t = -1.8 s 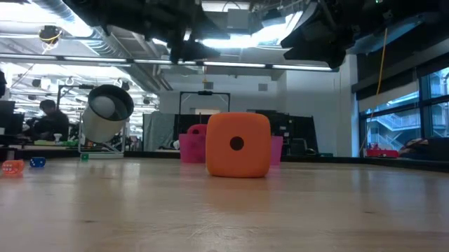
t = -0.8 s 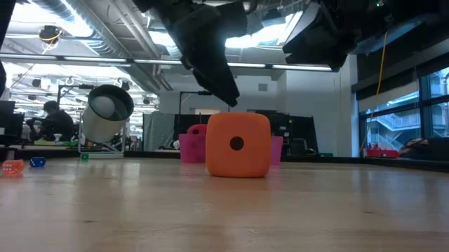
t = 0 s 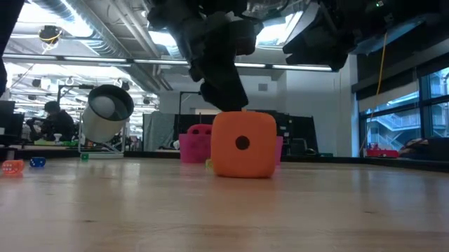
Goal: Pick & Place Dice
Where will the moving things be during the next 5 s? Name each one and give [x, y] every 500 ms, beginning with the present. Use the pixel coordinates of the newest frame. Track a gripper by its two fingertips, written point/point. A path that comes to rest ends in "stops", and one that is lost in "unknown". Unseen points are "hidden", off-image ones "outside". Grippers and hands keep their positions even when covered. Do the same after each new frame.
large orange foam die: [243, 144] [245, 144] [246, 144] [246, 144] [246, 144] [246, 144] [246, 143] [244, 138] [247, 143] [246, 144] [243, 124]
robot's left gripper: [237, 120]/[237, 104] [237, 116]/[237, 95] [245, 105]/[241, 83] [244, 106]/[241, 73] [253, 97]/[254, 59] [246, 105]/[247, 78] [246, 120]/[248, 95] [242, 116]/[241, 106] [243, 141]/[241, 127] [243, 136]/[241, 122] [241, 129]/[240, 113]
robot's right gripper: [284, 52]/[286, 62] [284, 52]/[287, 63] [285, 54]/[287, 64] [285, 54]/[288, 65] [285, 55]/[288, 65] [284, 56]/[289, 66] [289, 51]/[295, 60] [290, 54]/[296, 63] stops

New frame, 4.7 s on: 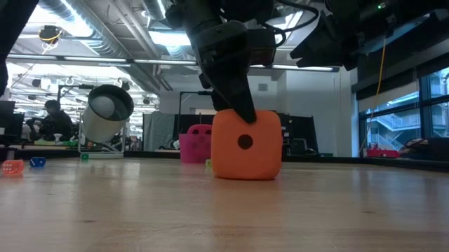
large orange foam die: [246, 144] [241, 114] [236, 83] [232, 85] [232, 101] [233, 117] [233, 126] [233, 129] stops
robot's left gripper: [242, 136]/[241, 122] [245, 113]/[244, 93] [235, 70]/[234, 62] [232, 73]/[234, 73] [235, 84]/[239, 85] [236, 107]/[238, 110] [237, 115]/[240, 117] [236, 119]/[239, 119] [236, 119]/[239, 118] [232, 120]/[235, 120] [232, 119]/[237, 119]

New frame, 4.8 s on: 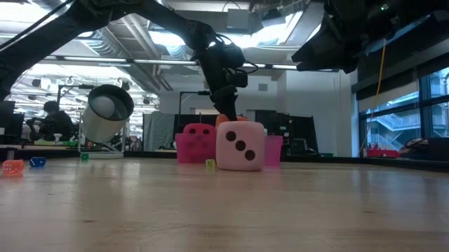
large orange foam die: [231, 129] [231, 128] [230, 128] [234, 127] [238, 126] [238, 126] [237, 126] [236, 126] [242, 129] hidden hidden
robot's left gripper: [232, 118]/[236, 120] [231, 120]/[237, 118] [230, 120]/[239, 117] [233, 117]/[238, 118] [240, 116]/[243, 117] [241, 117]/[243, 118] [240, 118]/[242, 117] [240, 118]/[243, 116] [247, 116]/[249, 113] [245, 104]/[247, 103] [215, 91]/[220, 96]
robot's right gripper: [293, 60]/[297, 69] [293, 60]/[297, 69] [293, 60]/[297, 70] [291, 62]/[296, 71] [291, 63]/[297, 71] [285, 77]/[292, 81] [262, 92]/[267, 98] [258, 97]/[258, 97] [240, 110]/[240, 110] [238, 119]/[238, 119] [239, 84]/[239, 84]

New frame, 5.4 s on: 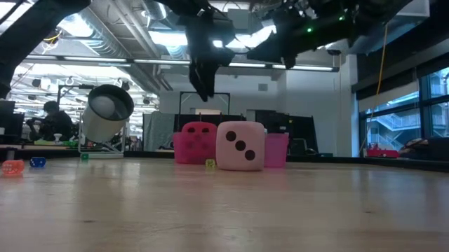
robot's left gripper: [207, 98]/[212, 94] [207, 94]/[211, 83] [208, 83]/[212, 70] [205, 69]/[208, 58] [201, 32]/[203, 17] [170, 35]/[175, 15] [171, 62]/[172, 41] [168, 70]/[168, 46] [168, 71]/[169, 45] [168, 71]/[171, 48] [167, 72]/[173, 52]
robot's right gripper: [247, 58]/[248, 58] [268, 107]/[268, 107] [274, 140]/[274, 140] [278, 144]/[278, 144] [265, 112]/[266, 112] [254, 47]/[254, 48] [254, 49]/[254, 50] [254, 50]/[254, 51] [255, 48]/[255, 50] [263, 25]/[254, 59] [256, 34]/[253, 56]

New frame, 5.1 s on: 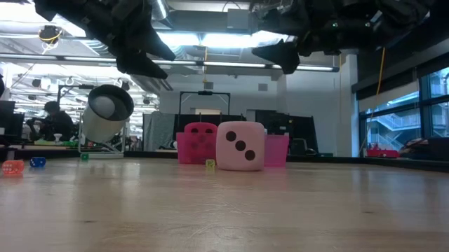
robot's left gripper: [167, 72]/[172, 53] [167, 73]/[171, 54] [166, 73]/[172, 55] [166, 73]/[172, 55] [163, 83]/[169, 68] [172, 76]/[176, 62] stops
robot's right gripper: [258, 27]/[252, 51] [255, 6]/[247, 35] [254, 3]/[246, 34] [248, 24]/[249, 50] [244, 33]/[245, 51] [239, 86]/[240, 96] [238, 122]/[241, 124] [243, 128]/[246, 128] [247, 131]/[252, 135] stops

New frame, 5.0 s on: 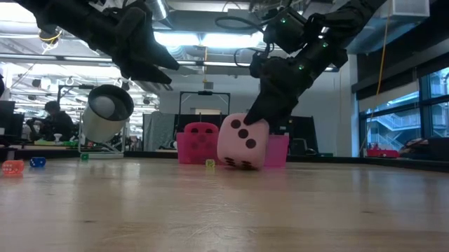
large pale pink foam die: [243, 141] [245, 141] [244, 139] [246, 139] [245, 135] [244, 130] [240, 132] [234, 142] [234, 142] [234, 144] [233, 146]
small yellow die: [210, 163] [210, 163] [210, 163] [210, 163] [210, 163] [210, 163] [206, 163] [197, 162] stops
robot's right gripper: [249, 129]/[252, 137] [248, 122]/[250, 130] [245, 113]/[246, 118] [250, 118]/[250, 121] [250, 119]/[250, 120] [253, 113]/[253, 114] [252, 101]/[252, 101] [251, 98]/[251, 99] [243, 83]/[242, 93] [238, 82]/[240, 91] [234, 73]/[231, 86]

